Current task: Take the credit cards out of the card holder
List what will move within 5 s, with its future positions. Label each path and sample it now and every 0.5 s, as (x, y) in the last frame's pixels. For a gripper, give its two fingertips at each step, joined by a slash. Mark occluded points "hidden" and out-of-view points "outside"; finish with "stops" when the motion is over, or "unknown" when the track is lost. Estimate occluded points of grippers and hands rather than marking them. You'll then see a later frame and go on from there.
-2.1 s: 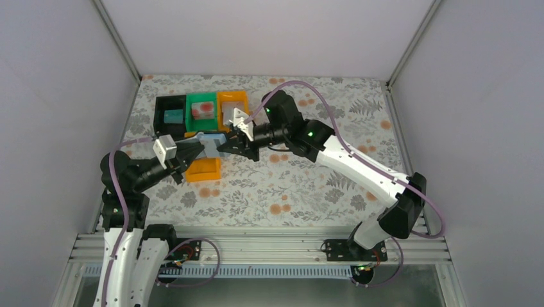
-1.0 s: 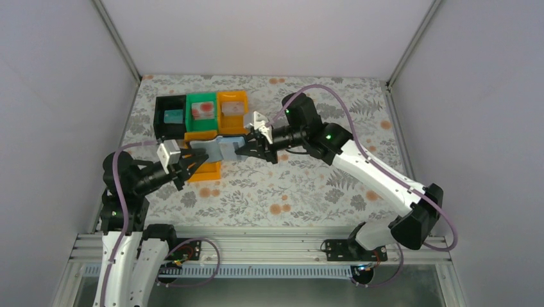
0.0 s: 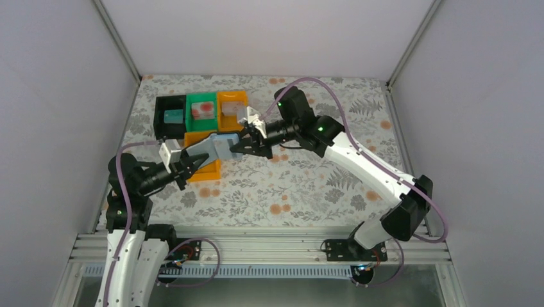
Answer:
blue-grey card holder: (214, 148) (199, 141) (203, 147) (209, 149) (212, 149) (215, 150) (212, 150) (201, 150) (196, 149) stops
robot's left gripper: (206, 152)/(206, 152) (199, 148)/(199, 148) (203, 155)/(204, 155) (206, 161)/(206, 162) (205, 160)/(206, 160) (205, 159)/(205, 159) (202, 154)/(202, 154) (198, 148)/(198, 148) (195, 144)/(195, 144) stops
robot's right gripper: (231, 148)/(231, 142) (244, 133)/(247, 119) (224, 144)/(227, 129) (225, 156)/(226, 140) (229, 156)/(229, 141) (236, 160)/(236, 148) (244, 145)/(247, 133) (224, 185)/(221, 173) (193, 187)/(193, 177) (199, 180)/(201, 170) (203, 171)/(205, 161)

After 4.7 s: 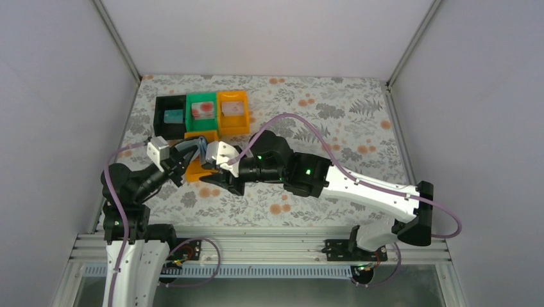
blue-grey card holder: (196, 149) (197, 148) (199, 147) (204, 148) (203, 158) (204, 165) (212, 162) (216, 159) stops
white card with red pattern: hidden hidden hidden hidden (202, 167) (201, 171) (209, 170) (212, 167) (212, 163) stops
robot's left gripper: (194, 144)/(194, 144) (194, 144)/(194, 144) (197, 147)/(197, 148) (205, 159)/(205, 159) (206, 163)/(206, 163) (205, 161)/(205, 161) (206, 162)/(209, 169) (206, 158)/(213, 185) (206, 160)/(209, 167) stops
robot's right gripper: (201, 176)/(203, 166) (205, 164)/(208, 155) (200, 159)/(205, 145) (201, 164)/(208, 142) (206, 171)/(208, 156) (206, 172)/(206, 170) (212, 159)/(212, 159) (217, 152)/(218, 151) (218, 154)/(218, 154) (219, 163)/(219, 154) (224, 165)/(224, 164)

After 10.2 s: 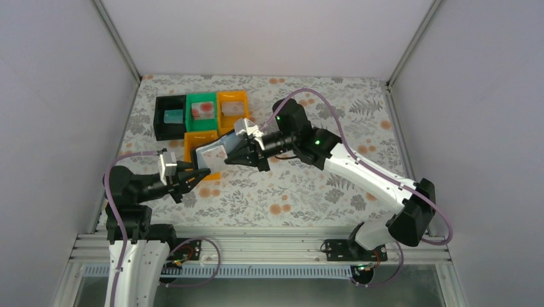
white card with red pattern: (215, 158) (216, 157) (217, 157) (217, 158) (217, 157) (217, 157) (217, 160) (215, 165) (211, 168) stops
robot's right gripper: (225, 160)/(225, 159) (227, 160)/(227, 159) (228, 163)/(228, 162) (233, 158)/(233, 158) (233, 159)/(233, 159) (230, 160)/(229, 159) (228, 160)/(227, 152) (224, 166)/(223, 160) (220, 168)/(220, 167) (215, 171)/(215, 170) (215, 164)/(215, 164)

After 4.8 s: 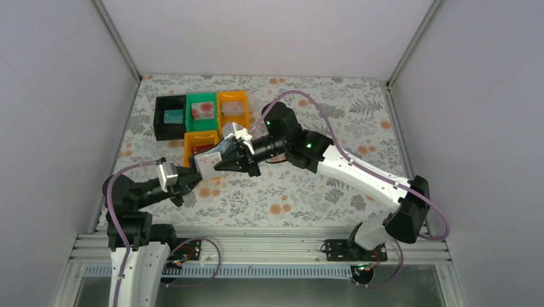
white card with red pattern: (209, 165) (207, 165) (205, 167) (207, 169) (207, 169) (205, 169) (204, 169) (209, 171) (216, 170) (230, 162) (245, 154)
robot's left gripper: (207, 169)/(208, 170) (209, 168)/(213, 185) (208, 169)/(208, 170) (209, 170)/(209, 171) (210, 173)/(210, 174) (209, 171)/(209, 172) (209, 173)/(209, 173) (209, 171)/(210, 176) (207, 166)/(209, 171) (207, 166)/(207, 167) (205, 161)/(205, 162)
robot's right gripper: (214, 166)/(214, 166) (216, 162)/(216, 162) (212, 173)/(212, 172) (218, 173)/(218, 172) (220, 171)/(220, 170) (216, 170)/(216, 169) (212, 174)/(212, 173) (216, 174)/(216, 173) (223, 171)/(223, 170) (230, 169)/(230, 168) (250, 156)/(250, 155)

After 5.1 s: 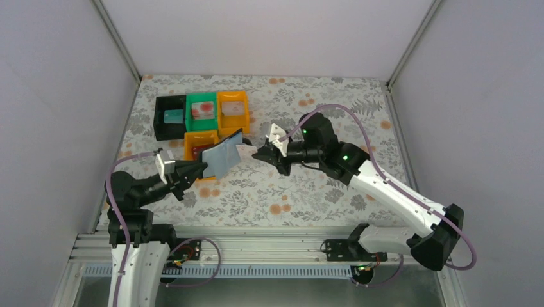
blue-grey card holder: (222, 154) (215, 151) (217, 159) (230, 169) (243, 180) (249, 184) stops
white card with red pattern: (247, 153) (260, 128) (259, 112) (260, 121) (261, 129) (248, 155) (236, 163) (232, 146) (228, 146) (226, 140) (231, 126)
robot's left gripper: (205, 161)/(205, 161) (194, 148)/(194, 148) (214, 157)/(214, 157) (255, 165)/(255, 165) (231, 177)/(241, 172) (235, 141)/(240, 159) (238, 168)/(238, 170) (228, 140)/(228, 140) (221, 139)/(221, 139) (221, 136)/(222, 138) (191, 115)/(210, 135)
robot's right gripper: (253, 154)/(254, 153) (264, 127)/(264, 127) (267, 116)/(267, 116) (274, 123)/(274, 122) (267, 134)/(267, 133) (255, 157)/(255, 157) (241, 174)/(241, 174) (255, 160)/(265, 132) (239, 150)/(240, 133) (238, 141)/(238, 141) (245, 121)/(245, 121)

